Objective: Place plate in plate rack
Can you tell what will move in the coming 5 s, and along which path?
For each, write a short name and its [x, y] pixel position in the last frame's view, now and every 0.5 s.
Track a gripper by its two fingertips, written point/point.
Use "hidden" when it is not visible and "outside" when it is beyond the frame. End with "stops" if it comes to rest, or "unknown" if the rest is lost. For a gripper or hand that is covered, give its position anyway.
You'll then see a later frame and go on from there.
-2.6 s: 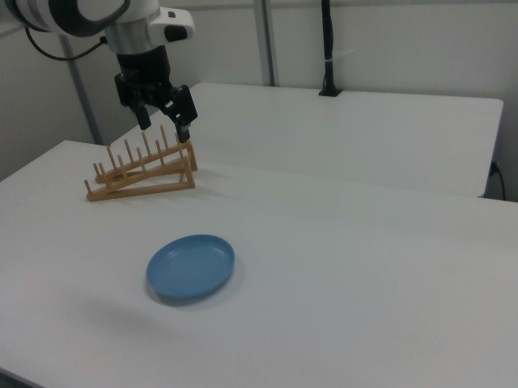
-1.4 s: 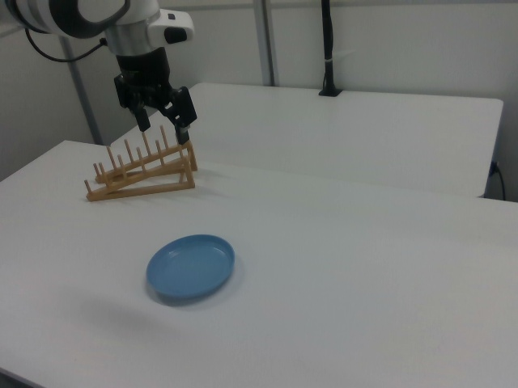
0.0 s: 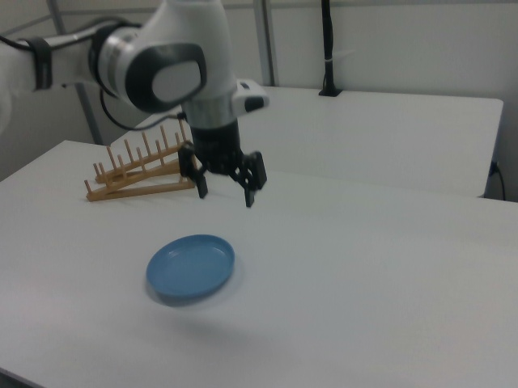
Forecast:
blue plate: [191, 267] [191, 267] [191, 267] [193, 264] [199, 255] [205, 245] [204, 214] [193, 159] [182, 104] [176, 92] [171, 86]
gripper: [250, 204]/[207, 196] [246, 256]/[214, 242] [245, 274]/[220, 259] [239, 280]/[225, 271] [236, 268]/[235, 268] [238, 264]/[236, 263] [241, 237]/[240, 236] [229, 167]/[227, 166] [201, 109]/[201, 109] [190, 105]/[189, 104] [179, 100]/[178, 99]

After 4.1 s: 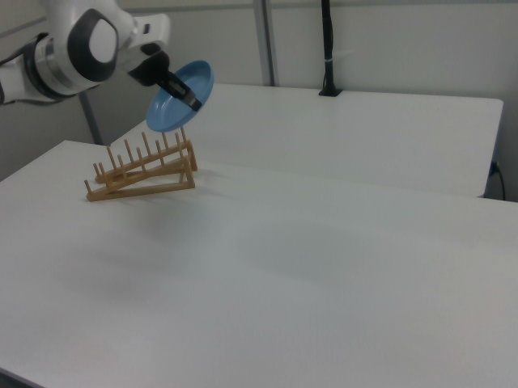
blue plate: [180, 96] [175, 91] [170, 86] [168, 83] [166, 88] [166, 96] [166, 100] [166, 102] [165, 105] [164, 107] [159, 105]
gripper: [198, 107]/[198, 106] [188, 105]/[187, 105] [179, 99]/[178, 98] [174, 96]/[173, 95] [168, 103]/[168, 102] [167, 113]/[166, 112] [167, 119]/[166, 119] [165, 122]/[165, 121] [166, 131]/[166, 130] [166, 130]/[166, 130] [159, 123]/[159, 122]

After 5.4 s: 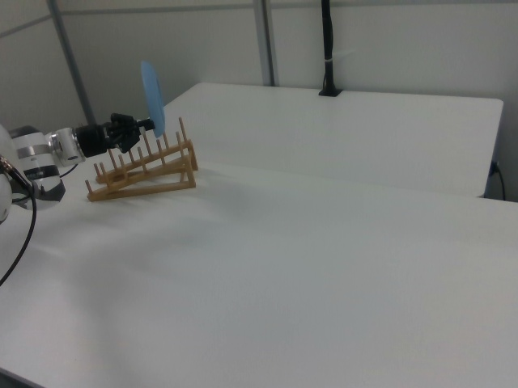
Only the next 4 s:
blue plate: [153, 99] [162, 103] [167, 113] [171, 124] stops
gripper: [154, 124]/[153, 123] [161, 129]/[160, 128] [166, 136]/[165, 132] [167, 144]/[163, 129] [160, 132]/[154, 109] [148, 103]/[146, 75] [148, 97]/[153, 72] [142, 113]/[143, 94] [161, 137]/[142, 127]

